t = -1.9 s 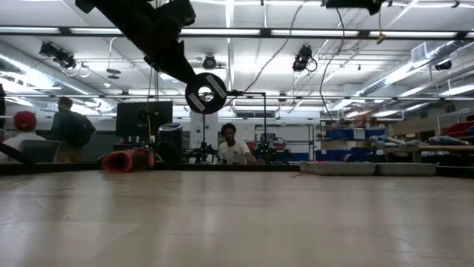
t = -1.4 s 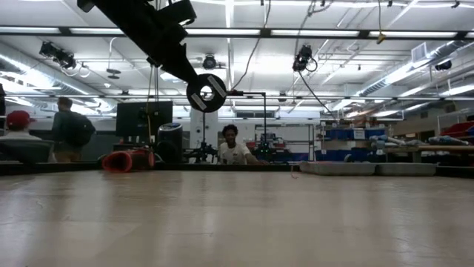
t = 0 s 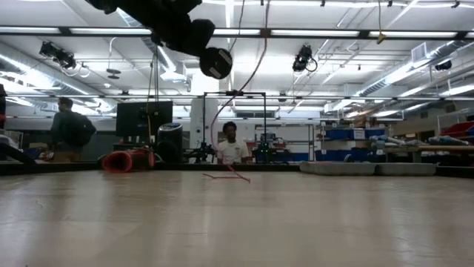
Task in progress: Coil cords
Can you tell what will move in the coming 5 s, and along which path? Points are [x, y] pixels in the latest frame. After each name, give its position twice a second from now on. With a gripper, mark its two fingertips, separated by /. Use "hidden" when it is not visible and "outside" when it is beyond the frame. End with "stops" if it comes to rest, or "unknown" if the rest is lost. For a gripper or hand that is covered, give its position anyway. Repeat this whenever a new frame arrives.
black spool: [216, 63] [220, 44] [224, 26] [235, 6] [242, 1] hidden hidden hidden [244, 2] [246, 11] [248, 19]
red cord: [236, 96] [243, 105] [250, 113] [256, 129] [276, 145] [268, 139] [264, 140] [262, 141] [259, 141] [259, 143] [258, 145]
robot's left gripper: [209, 57]/[209, 57] [212, 41]/[212, 41] [216, 23]/[216, 23] [231, 3]/[231, 3] outside outside outside outside outside [231, 5]/[231, 5] [237, 16]/[237, 16]
robot's right gripper: outside outside outside [223, 56]/[222, 57] [266, 100]/[263, 102] [278, 55]/[276, 59] [266, 1]/[265, 7] [259, 10]/[259, 14] [258, 18]/[261, 20] [248, 42]/[250, 42] [249, 45]/[249, 45]

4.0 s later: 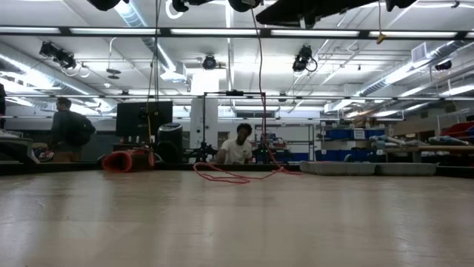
black spool: [244, 2] [246, 11] [248, 19] [254, 19] [262, 9] [263, 12] [261, 23] [260, 34] [260, 29] [257, 19] [248, 16]
red cord: [259, 141] [259, 143] [258, 145] [258, 145] [260, 144] [261, 142] [263, 137] [266, 132] [256, 131] [246, 131] [248, 130]
robot's left gripper: outside [231, 5]/[231, 5] [237, 16]/[237, 16] [245, 19]/[245, 19] [252, 4]/[252, 4] [251, 12]/[251, 12] [251, 36]/[251, 36] [250, 37]/[250, 37] [250, 22]/[250, 22] [249, 18]/[249, 18] [243, 9]/[243, 9]
robot's right gripper: [258, 18]/[261, 20] [248, 42]/[250, 42] [249, 45]/[249, 45] [250, 48]/[250, 48] [258, 68]/[258, 68] [273, 70]/[273, 70] [285, 49]/[286, 48] [269, 18]/[270, 18] [257, 24]/[258, 23] outside [278, 17]/[279, 17]

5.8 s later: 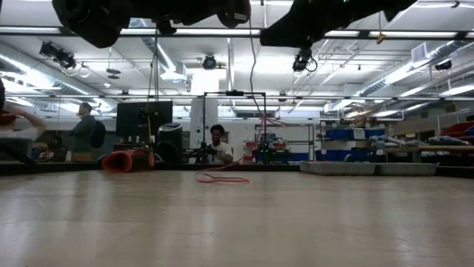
black spool: [234, 10] [235, 11] [236, 12] [237, 12] [237, 12] [238, 12] [238, 14] [238, 15] [240, 22] [244, 38] [248, 39]
red cord: [250, 128] [250, 128] [250, 128] [250, 127] [249, 126] [245, 126] [236, 127] [228, 127] [227, 129] [239, 132] [264, 136]
robot's left gripper: [223, 7]/[223, 7] [222, 6]/[222, 6] [223, 7]/[223, 7] [224, 8]/[224, 8] [225, 6]/[225, 6] [226, 8]/[226, 8] [226, 9]/[226, 9] [226, 9]/[226, 9] [232, 25]/[232, 25] [237, 38]/[237, 38] [238, 34]/[238, 34]
robot's right gripper: [262, 37]/[263, 41] [254, 50]/[255, 53] [250, 56]/[251, 58] [253, 58]/[254, 59] [251, 53]/[251, 53] [251, 52]/[251, 52] [245, 32]/[245, 32] [231, 31]/[231, 31] [241, 23]/[241, 23] [241, 27]/[241, 27] [271, 73]/[271, 73]

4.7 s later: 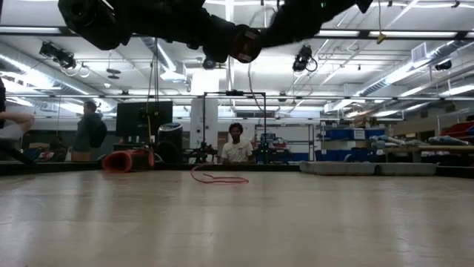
black spool: [245, 44] [249, 36] [246, 25] [242, 17] [240, 29] [239, 37] [239, 34] [239, 31] [237, 32] [230, 46] [239, 29]
red cord: [244, 133] [273, 139] [278, 145] [279, 143] [284, 133] [288, 125] [289, 125] [290, 125] [289, 122] [278, 112] [251, 119]
robot's left gripper: [235, 37]/[235, 37] [240, 28]/[240, 28] [234, 24]/[234, 24] [231, 7]/[231, 7] [234, 12]/[234, 12] [228, 30]/[228, 30] [229, 19]/[229, 19] [225, 17]/[226, 17] [225, 23]/[226, 23] [220, 41]/[220, 41] [229, 25]/[229, 25]
robot's right gripper: [249, 47]/[249, 47] [276, 79]/[276, 79] [287, 90]/[287, 90] [289, 94]/[289, 94] [288, 82]/[288, 82] [300, 55]/[300, 55] [300, 84]/[300, 84] [307, 72]/[307, 72] [297, 59]/[297, 59] [272, 15]/[272, 15] [243, 32]/[243, 32]

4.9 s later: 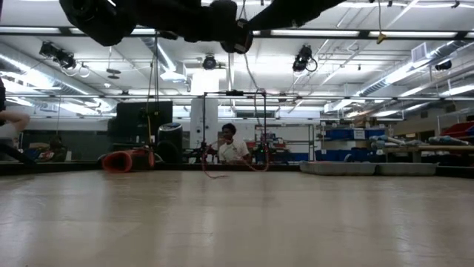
black spool: [237, 36] [244, 9] [243, 7] [242, 4] [240, 16] [241, 35] [241, 56] [246, 72] [247, 59] [250, 50] [250, 48]
red cord: [252, 119] [248, 120] [246, 117] [267, 113] [276, 120] [293, 128] [298, 131] [295, 124] [281, 105] [277, 115] [281, 116]
robot's left gripper: [227, 33]/[227, 33] [232, 5]/[232, 5] [234, 2]/[234, 2] outside [226, 11]/[226, 11] [231, 34]/[231, 34] [232, 55]/[232, 55] [236, 67]/[236, 67] [239, 53]/[239, 53] [241, 47]/[241, 47] [241, 44]/[241, 44]
robot's right gripper: [247, 28]/[247, 28] [239, 45]/[239, 45] [231, 55]/[231, 54] [230, 62]/[232, 63] [254, 55]/[255, 55] [265, 58]/[266, 57] [274, 50]/[275, 50] [266, 28]/[267, 28] [251, 3]/[252, 3] [241, 18]/[242, 18] [250, 26]/[251, 25]

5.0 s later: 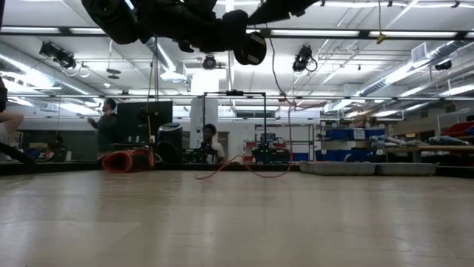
black spool: [250, 48] [249, 50] [249, 52] [249, 53] [249, 53] [249, 53] [250, 53] [251, 43] [252, 28] [253, 14] [254, 11]
red cord: [280, 115] [290, 124] [291, 134] [285, 139] [284, 139] [277, 139] [270, 139] [268, 138] [267, 137] [267, 135] [274, 133]
robot's left gripper: [241, 44]/[241, 44] [240, 45]/[240, 45] [240, 46]/[240, 46] [240, 47]/[240, 47] [241, 48]/[241, 48] [241, 49]/[241, 49] [241, 48]/[241, 48] [240, 41]/[240, 41] [240, 22]/[240, 22] [241, 10]/[241, 10] [243, 6]/[243, 6]
robot's right gripper: [248, 23]/[249, 23] [261, 34]/[261, 35] [275, 45]/[275, 46] [276, 48]/[276, 49] [278, 49]/[278, 49] [278, 44]/[278, 44] [257, 27]/[257, 27] [237, 40]/[237, 40] [241, 47]/[242, 46] [245, 50]/[246, 50] [266, 57]/[266, 57]

